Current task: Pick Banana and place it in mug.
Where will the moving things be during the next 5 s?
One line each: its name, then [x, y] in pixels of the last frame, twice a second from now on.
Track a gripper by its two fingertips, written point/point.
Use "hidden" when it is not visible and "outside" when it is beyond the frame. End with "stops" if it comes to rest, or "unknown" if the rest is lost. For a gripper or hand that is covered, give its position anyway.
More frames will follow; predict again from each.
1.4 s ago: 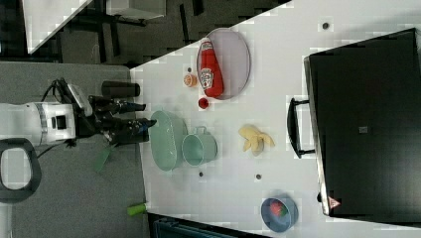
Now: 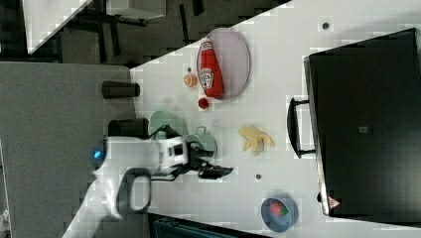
peeled toy banana: [256, 139] [256, 139] [255, 140] [255, 142] [211, 145] [166, 147] [156, 149] [159, 152] [167, 153] [186, 152] [197, 151]
black robot gripper: [233, 170]/[214, 154] [252, 149]/[241, 149] [258, 144]/[250, 145] [262, 141]/[256, 142] [219, 144]/[213, 145] [174, 147]/[169, 149] [163, 151]/[158, 151] [165, 156]/[159, 154] [170, 159]/[162, 153] [183, 158]/[171, 147] [181, 154]/[166, 139]

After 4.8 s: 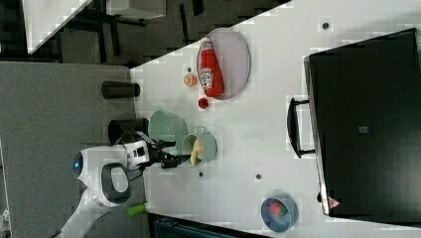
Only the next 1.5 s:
black robot gripper: [191, 156]/[176, 143] [167, 151]/[152, 133] [166, 155]/[151, 130] [165, 158]/[150, 127]

